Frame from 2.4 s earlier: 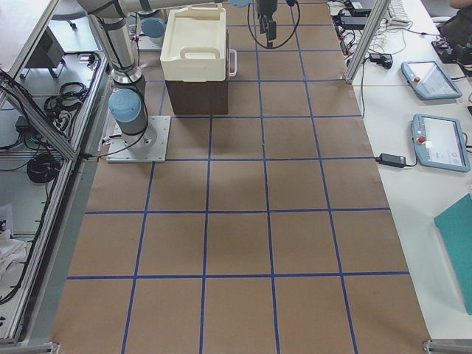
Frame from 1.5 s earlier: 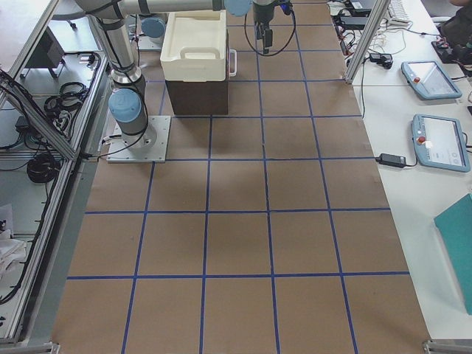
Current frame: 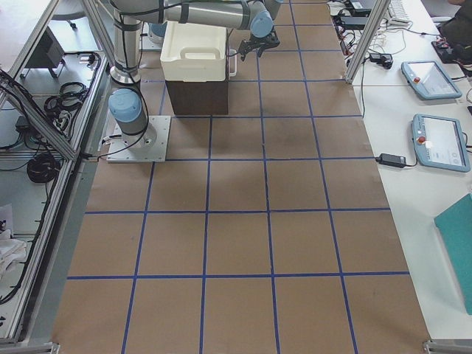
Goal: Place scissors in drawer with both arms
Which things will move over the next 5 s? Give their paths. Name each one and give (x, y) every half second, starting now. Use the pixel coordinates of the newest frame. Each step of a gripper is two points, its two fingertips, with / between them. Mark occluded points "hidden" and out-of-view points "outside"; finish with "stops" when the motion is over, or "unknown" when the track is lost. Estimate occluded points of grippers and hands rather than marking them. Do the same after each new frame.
wooden drawer with white handle: (206, 70) (206, 70) (206, 70) (206, 70) (206, 70) (206, 70) (206, 70) (207, 70) (210, 70) (213, 70) (217, 70)
robot's left gripper: outside outside (259, 1)/(246, 3) (267, 6)/(253, 7) (267, 13)/(253, 12) (265, 12)/(252, 12) (266, 12)/(253, 12) (266, 14)/(253, 14) (265, 14)/(255, 14) (263, 15)/(258, 15) (267, 8)/(263, 9)
robot's right gripper: (258, 57)/(242, 61) (256, 54)/(243, 60) (253, 56)/(239, 59) (251, 59)/(235, 59) (248, 62)/(232, 61) (248, 64)/(232, 62) (248, 67)/(233, 65) (250, 68)/(235, 67) (253, 70)/(237, 70) (257, 69)/(241, 70) (260, 69)/(244, 70)

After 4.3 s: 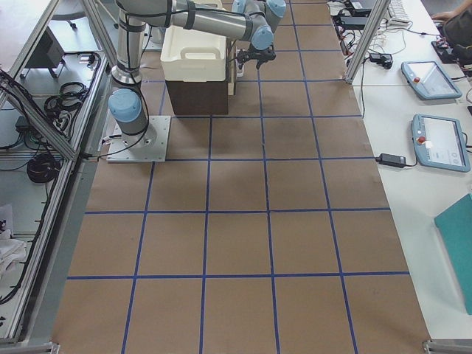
wooden drawer with white handle: (212, 70) (215, 70) (219, 70) (223, 70) (226, 70) (230, 70) (235, 70) (240, 71) (245, 71) (250, 71) (254, 71)
robot's left gripper: (263, 15)/(257, 15) (265, 12)/(260, 12) outside/(265, 0) outside outside outside outside outside stops
robot's right gripper: (256, 69)/(240, 69) (259, 69)/(243, 70) (262, 70)/(246, 71) (267, 70)/(251, 73) (273, 67)/(257, 72) (275, 67)/(260, 73) (278, 67)/(263, 73) (281, 68)/(267, 75) (288, 67)/(273, 74) (292, 66)/(277, 74) (297, 68)/(282, 76)

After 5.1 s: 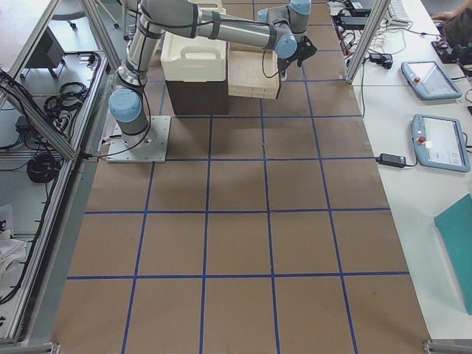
robot's left gripper: outside outside outside outside outside outside outside (258, 6)/(251, 5) (262, 20)/(256, 19) (261, 42)/(254, 40) (255, 61)/(249, 59)
robot's right gripper: (298, 68)/(284, 76) (299, 69)/(285, 77) (300, 69)/(286, 77) (296, 69)/(282, 76) (292, 68)/(278, 75) (292, 62)/(278, 70) (276, 41)/(264, 51) (259, 28)/(250, 41) (246, 27)/(245, 41) (246, 29)/(247, 44) (248, 30)/(249, 45)

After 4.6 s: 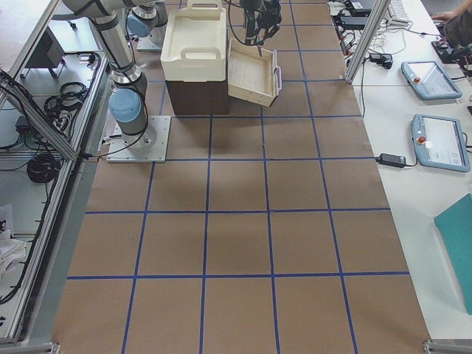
orange-handled scissors: (260, 45) (253, 53) (246, 61) (241, 68) (242, 70) (243, 72) stops
robot's left gripper: (261, 46)/(254, 44) (254, 62)/(247, 60) (245, 66)/(239, 64) (242, 68)/(236, 66) (241, 69)/(235, 67) (243, 69)/(232, 64) (244, 65)/(233, 61) (251, 47)/(239, 44) (261, 16)/(248, 15) outside outside

